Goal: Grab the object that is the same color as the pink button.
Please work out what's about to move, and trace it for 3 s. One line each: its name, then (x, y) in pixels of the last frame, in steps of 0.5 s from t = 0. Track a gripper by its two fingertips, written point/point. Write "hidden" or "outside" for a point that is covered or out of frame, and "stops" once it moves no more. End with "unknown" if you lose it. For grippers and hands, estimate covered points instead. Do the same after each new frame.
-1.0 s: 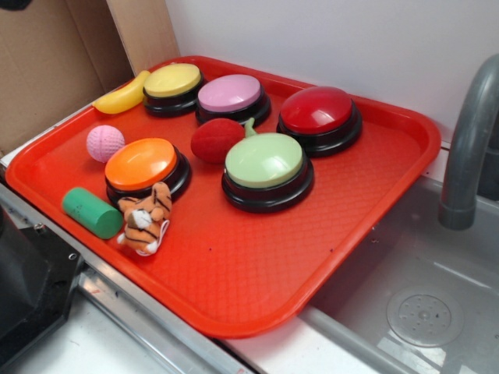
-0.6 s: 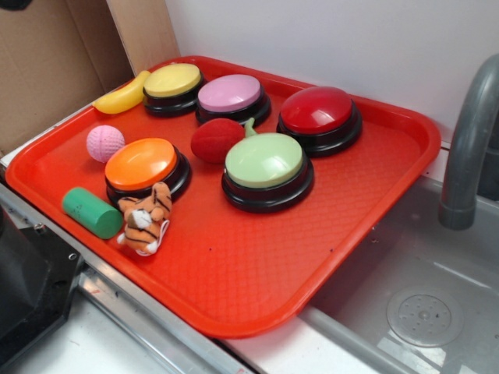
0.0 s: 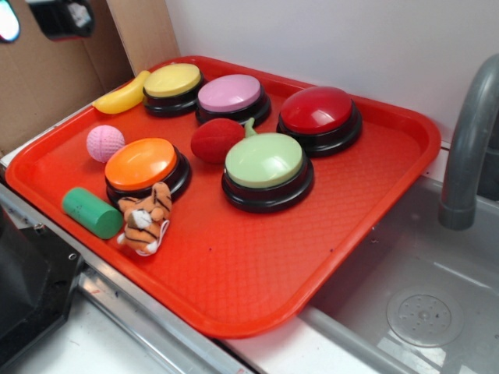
pink textured ball: (105, 144) (105, 144) (105, 144) (105, 144) (107, 136) (138, 77) (158, 48)
robot's right gripper: (18, 41)/(78, 36) (41, 95)/(105, 78) (67, 139)/(122, 120) (90, 159)/(140, 138) (98, 148)/(134, 137) (133, 87)/(168, 86) (157, 48)/(190, 47)

